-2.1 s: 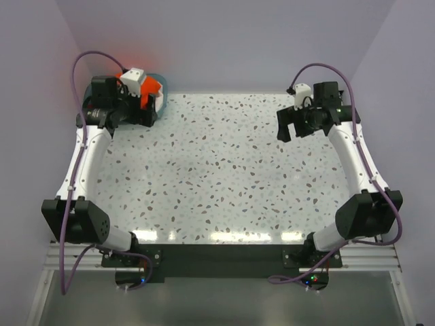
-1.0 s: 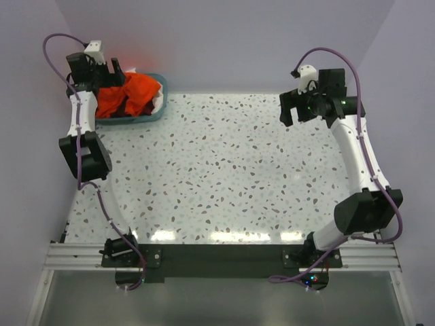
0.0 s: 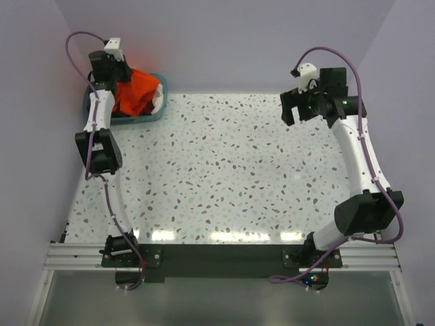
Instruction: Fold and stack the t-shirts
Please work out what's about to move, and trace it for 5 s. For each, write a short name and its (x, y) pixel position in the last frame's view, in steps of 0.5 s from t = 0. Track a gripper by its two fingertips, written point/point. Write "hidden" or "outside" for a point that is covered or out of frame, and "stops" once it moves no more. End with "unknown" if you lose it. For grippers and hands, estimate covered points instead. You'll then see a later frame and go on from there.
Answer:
orange t-shirt: (133, 92) (135, 60) (208, 74) (240, 175) (240, 175) (241, 174) (245, 173) (256, 141) (269, 117) (265, 131) (238, 168)
robot's left gripper: (132, 71)/(132, 71) (131, 14)/(131, 14) outside (127, 92)/(145, 91) (191, 169)/(197, 183) (202, 189)/(204, 207) (202, 191)/(202, 192) (199, 114)/(199, 114) (191, 43)/(191, 43) (185, 125)/(185, 125) (153, 150)/(153, 150)
robot's right gripper: (283, 117)/(305, 107) (282, 118)/(304, 111) (288, 115)/(311, 108) (292, 132)/(312, 124) (298, 186)/(313, 178) (299, 192)/(312, 187) (306, 192)/(306, 192) (330, 117)/(330, 117) (374, 57)/(375, 57) (373, 62)/(373, 62) (242, 107)/(243, 107)

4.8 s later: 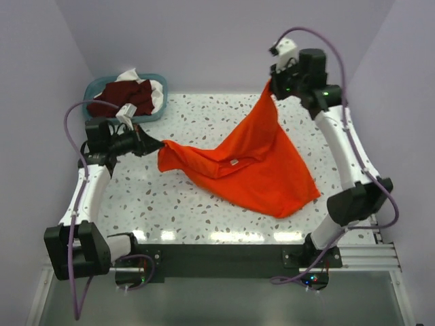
orange t-shirt: (249, 163) (216, 177) (216, 177) (216, 177) (216, 177) (220, 170) (228, 157) (227, 154) (214, 168) stops
robot's left gripper: (164, 143)/(164, 143) (127, 157)/(139, 152) (176, 134)/(186, 138) (180, 124)/(191, 129) (186, 135)/(196, 138) (197, 136)/(197, 137) (184, 98)/(184, 98) (158, 110)/(158, 110) (139, 123)/(148, 134) (163, 129)/(172, 130) (168, 141)/(176, 141)
robot's right gripper: (270, 85)/(270, 85) (224, 136)/(239, 123) (284, 180)/(293, 176) (287, 195)/(294, 192) (284, 199)/(291, 196) (288, 198)/(288, 198) (301, 146)/(301, 146) (312, 133)/(312, 133) (277, 173)/(278, 173) (280, 168)/(280, 168) (284, 165)/(284, 165)

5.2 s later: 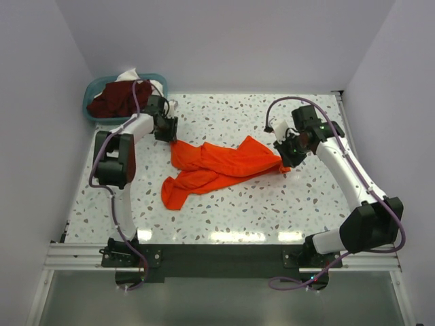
orange t-shirt: (217, 168) (219, 164) (224, 121) (235, 82) (239, 92) (236, 132) (244, 187) (234, 187) (235, 171) stops
robot's left gripper: (169, 141)/(176, 142) (175, 136)/(175, 136) (156, 55)/(156, 55) (130, 18)/(130, 18) (98, 25)/(98, 25) (51, 56)/(51, 56) (155, 115)/(155, 115) (180, 114)/(180, 114) (184, 101)/(184, 101) (184, 94)/(194, 102) (180, 110)/(190, 120)
robot's right gripper: (285, 165)/(285, 164) (296, 155)/(296, 155) (312, 87)/(313, 87) (345, 35)/(345, 35) (382, 37)/(383, 37) (431, 59)/(431, 59) (316, 115)/(316, 115) (299, 128)/(299, 128) (303, 122)/(303, 122) (303, 123)/(316, 111) (314, 155)/(320, 149)

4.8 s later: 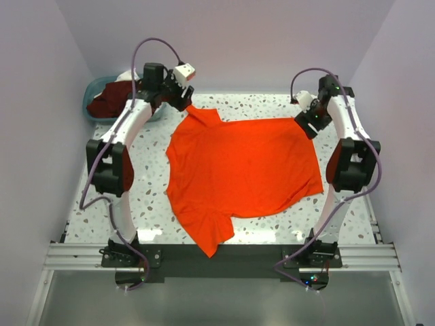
orange t-shirt: (237, 170) (237, 170) (237, 170) (237, 171) (240, 172) (240, 172) (240, 172) (236, 162) (237, 157) (238, 151) (238, 151)
robot's left gripper: (181, 93)/(192, 103) (179, 146)/(187, 154) (179, 149)/(188, 156) (179, 148)/(188, 156) (178, 150)/(186, 156) (174, 151)/(182, 157) (181, 128)/(188, 133) (185, 114)/(188, 117) (184, 101)/(193, 111) (185, 118)/(192, 135) (191, 187)/(193, 202)
robot's right gripper: (309, 138)/(319, 128) (311, 171)/(318, 168) (309, 179)/(316, 177) (315, 181)/(315, 181) (326, 201)/(328, 200) (324, 174)/(330, 171) (296, 142)/(300, 140) (297, 132)/(300, 131) (294, 121)/(302, 117) (302, 140)/(316, 126) (309, 198)/(313, 190)

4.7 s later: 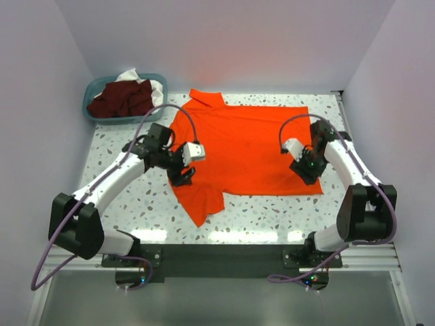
robot's left gripper: (189, 168)/(192, 183) (191, 188)/(193, 203) (194, 197)/(195, 213) (197, 206)/(198, 221) (191, 209)/(191, 209) (182, 204)/(182, 204) (185, 168)/(185, 168) (193, 145)/(193, 145) (189, 139)/(189, 139) (191, 139)/(191, 139) (179, 132)/(183, 142)
robot's right gripper: (306, 184)/(312, 175) (310, 197)/(314, 189) (314, 194)/(314, 194) (314, 194)/(314, 194) (313, 194)/(313, 194) (317, 197)/(317, 197) (315, 182)/(315, 182) (312, 172)/(312, 172) (311, 165)/(311, 165) (310, 161)/(310, 161) (310, 163)/(319, 155)

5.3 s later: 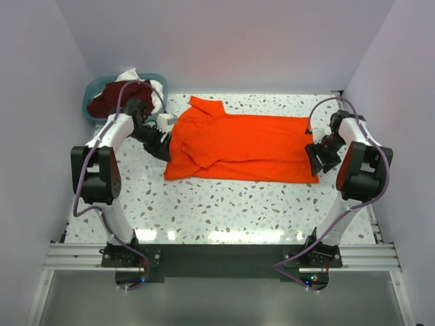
orange t-shirt: (239, 145) (239, 145) (239, 145) (239, 146) (238, 151) (239, 158) stops
robot's left gripper: (165, 155)/(171, 160) (167, 163)/(174, 167) (168, 172)/(173, 175) (167, 165)/(167, 165) (164, 183)/(164, 183) (164, 163)/(169, 166) (193, 175)/(196, 180) (200, 179)/(203, 186) (203, 181)/(203, 181) (203, 168)/(203, 168) (180, 161)/(183, 162)
robot's right gripper: (313, 175)/(323, 172) (311, 180)/(320, 179) (314, 181)/(315, 181) (317, 181)/(317, 181) (319, 185)/(319, 185) (318, 182)/(327, 178) (317, 172)/(320, 171) (311, 178)/(315, 177) (311, 178)/(314, 177) (301, 173)/(305, 172) (223, 172)/(226, 165)

